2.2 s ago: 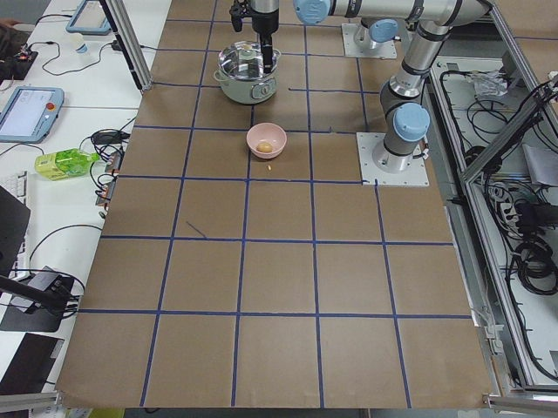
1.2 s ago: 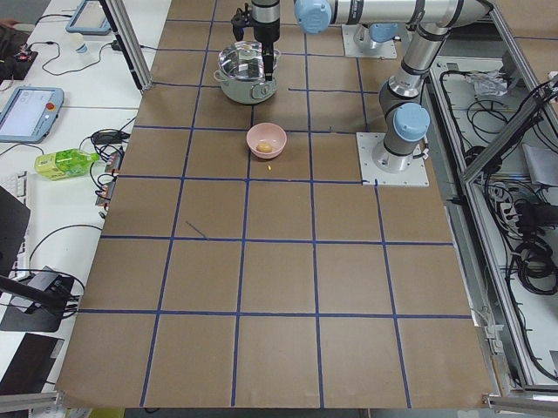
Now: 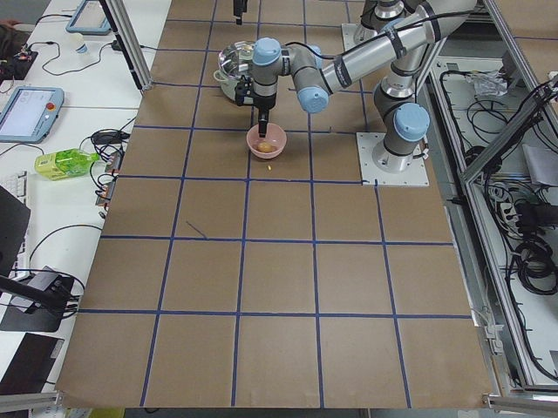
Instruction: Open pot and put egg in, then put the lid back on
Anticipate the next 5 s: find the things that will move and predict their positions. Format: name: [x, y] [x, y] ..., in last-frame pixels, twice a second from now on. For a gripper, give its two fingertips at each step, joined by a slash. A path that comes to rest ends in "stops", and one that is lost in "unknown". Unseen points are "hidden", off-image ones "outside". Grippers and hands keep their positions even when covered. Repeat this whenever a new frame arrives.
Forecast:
brown egg: [264, 147] [264, 147] [264, 147] [264, 147] [264, 147] [264, 147] [264, 147] [264, 147] [263, 144] [257, 136] [251, 128]
glass pot lid: [247, 60] [247, 60] [247, 60] [247, 59] [247, 59] [248, 58] [251, 39] [256, 17] [259, 0] stops
robot's left gripper: [263, 136]/[264, 119] [266, 145]/[269, 127] [267, 149]/[270, 132] [267, 150]/[271, 132] [266, 150]/[270, 133] [265, 151]/[268, 134] [266, 153]/[267, 136] [267, 152]/[266, 139] [266, 150]/[266, 142] [262, 148]/[262, 139] [254, 133]/[254, 124]
robot's right gripper: [240, 25]/[246, 13] [241, 45]/[245, 33] [244, 57]/[246, 43] [246, 58]/[248, 45] [249, 60]/[250, 48] [247, 57]/[248, 49] [246, 43]/[246, 36] [256, 3]/outside outside stops

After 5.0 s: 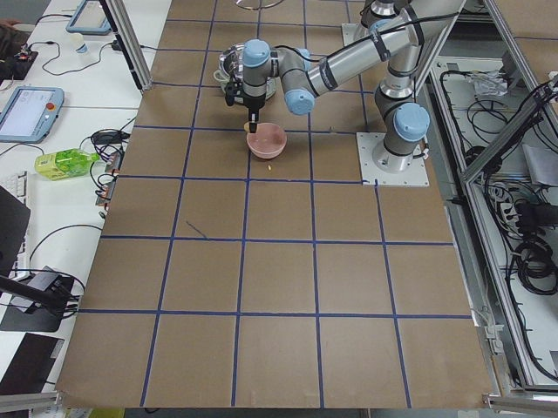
brown egg: [251, 127] [248, 107] [244, 86] [242, 68] hidden hidden hidden hidden hidden hidden hidden
glass pot lid: [258, 0] hidden hidden hidden hidden [260, 0] [256, 1] [251, 3] [248, 21] [246, 39] [244, 53]
robot's left gripper: [253, 132]/[254, 123] [245, 101]/[247, 93] [240, 75]/[242, 67] [242, 73]/[244, 67] [243, 78]/[245, 72] [245, 80]/[248, 73] [239, 75]/[242, 63] [249, 81]/[250, 65] [267, 70]/[267, 54] stops
robot's right gripper: outside outside outside outside outside outside outside [249, 1]/outside [241, 27]/[244, 21] [242, 44]/[244, 37] [244, 51]/[246, 43]

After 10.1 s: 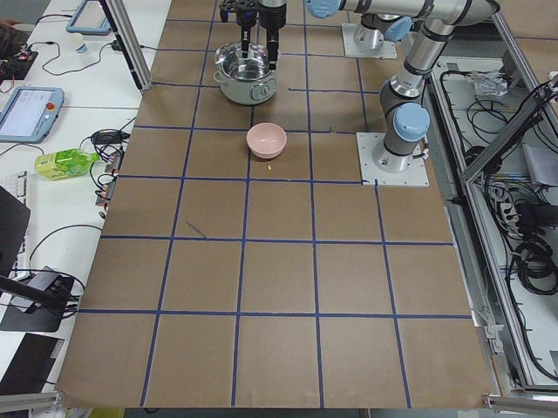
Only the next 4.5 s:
robot's right gripper: [246, 58]/[247, 51] [247, 58]/[247, 50] [247, 57]/[248, 50] [247, 57]/[247, 50] [248, 58]/[248, 50] [248, 58]/[249, 51] [247, 58]/[247, 48] [247, 39]/[247, 26] outside outside

